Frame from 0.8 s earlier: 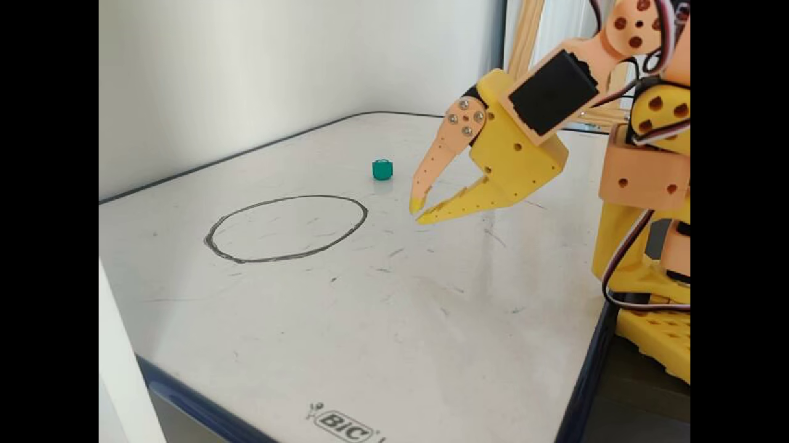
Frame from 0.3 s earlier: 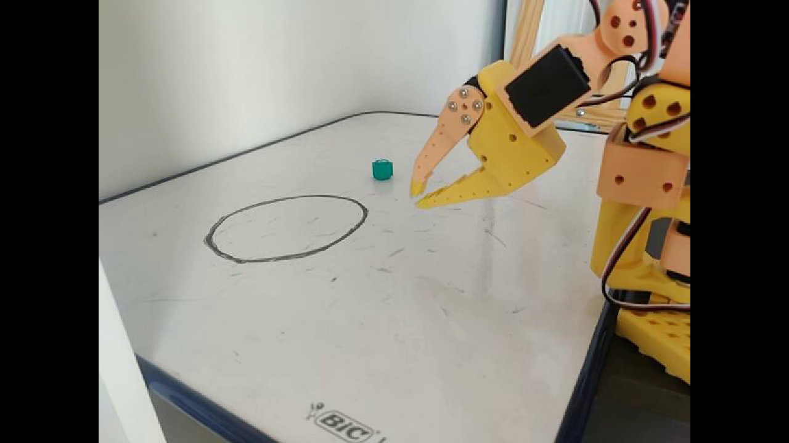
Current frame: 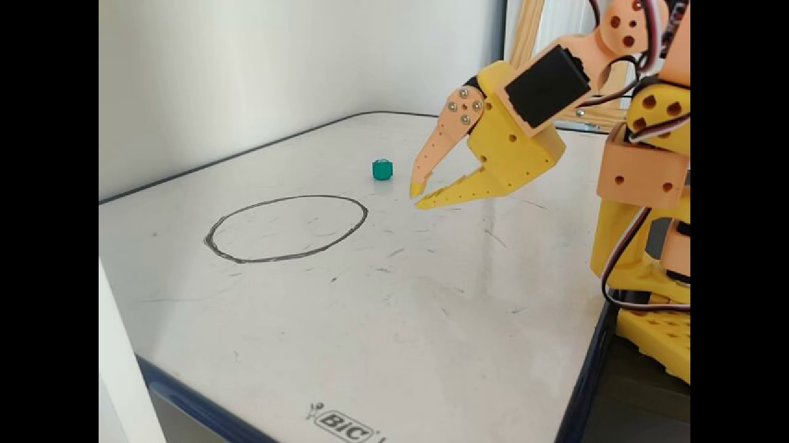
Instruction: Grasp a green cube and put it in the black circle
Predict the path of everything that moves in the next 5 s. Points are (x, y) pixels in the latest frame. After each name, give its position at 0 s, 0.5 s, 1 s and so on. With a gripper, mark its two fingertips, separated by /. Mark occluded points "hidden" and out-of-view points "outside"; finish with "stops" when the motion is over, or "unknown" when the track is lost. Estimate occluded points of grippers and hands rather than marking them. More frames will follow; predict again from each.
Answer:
green cube: (382, 170) (382, 170) (382, 170) (382, 170) (382, 170) (382, 170) (382, 170) (382, 170) (385, 170) (389, 164) (380, 134)
gripper: (420, 203)/(420, 203) (436, 146)/(436, 145) (391, 11)/(386, 6) (370, 50)/(355, 43) (398, 132)/(383, 130) (397, 147)/(378, 144) (391, 163)/(369, 161) (394, 162)/(373, 160) (397, 165)/(377, 163) (398, 172)/(389, 171) (381, 124)/(372, 122)

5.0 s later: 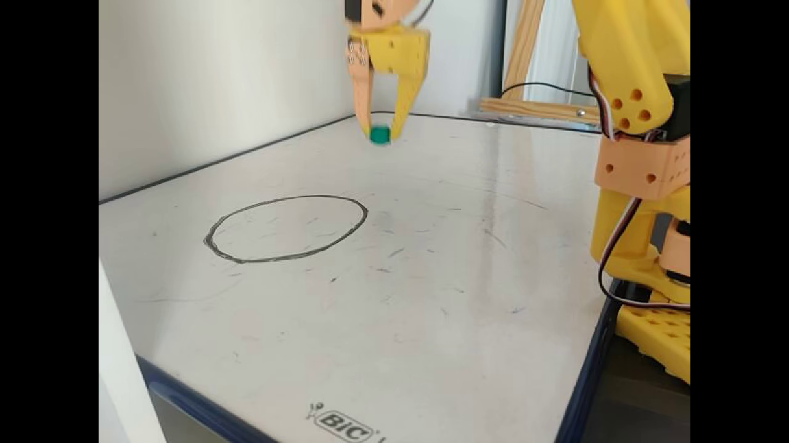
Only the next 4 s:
green cube: (380, 134) (281, 97) (285, 163) (287, 208) (288, 216) stops
gripper: (381, 124)/(372, 122) (292, 106)/(281, 102) (297, 183)/(286, 180) (296, 211)/(285, 209) (299, 215)/(288, 213) (297, 150)/(282, 145) outside (420, 149)/(420, 149) unknown

